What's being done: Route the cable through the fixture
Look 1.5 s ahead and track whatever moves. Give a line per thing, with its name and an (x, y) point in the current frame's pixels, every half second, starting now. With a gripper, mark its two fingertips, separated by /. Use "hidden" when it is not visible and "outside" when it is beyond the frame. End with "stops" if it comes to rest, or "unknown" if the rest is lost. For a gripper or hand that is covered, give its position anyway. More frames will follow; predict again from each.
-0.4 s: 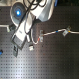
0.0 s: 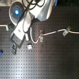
robot's right gripper: (29, 27)/(30, 26) (25, 23)/(25, 22) (24, 24)/(25, 23) (23, 25)/(24, 25)

